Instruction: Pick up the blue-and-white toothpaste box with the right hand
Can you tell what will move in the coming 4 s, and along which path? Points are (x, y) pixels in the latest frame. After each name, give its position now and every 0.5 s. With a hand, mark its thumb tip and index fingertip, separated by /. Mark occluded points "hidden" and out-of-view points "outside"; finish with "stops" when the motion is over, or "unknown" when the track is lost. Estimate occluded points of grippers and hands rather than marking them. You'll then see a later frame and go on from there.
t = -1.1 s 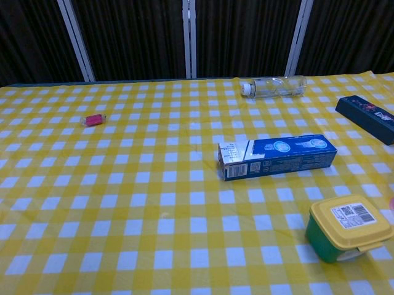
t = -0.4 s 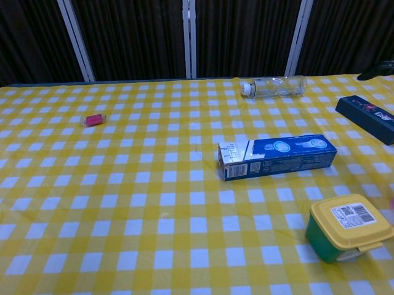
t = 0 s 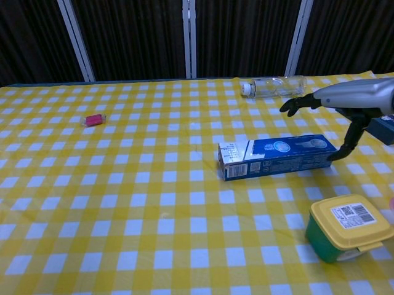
blue-and-white toothpaste box: (277, 157) (277, 156) (278, 149) (285, 112) (299, 59) (295, 19) (296, 18) (306, 74) (301, 152)
toothpaste tube with white cap: hidden hidden hidden hidden hidden (258, 79) (232, 108) (240, 117) (240, 117)
five-fingered robot hand: (328, 159)/(280, 111) (302, 163)/(269, 132) (298, 152)/(277, 131) (308, 112)/(282, 93) (327, 63)/(290, 45) outside outside (341, 66)/(304, 37) (339, 135)/(286, 82)

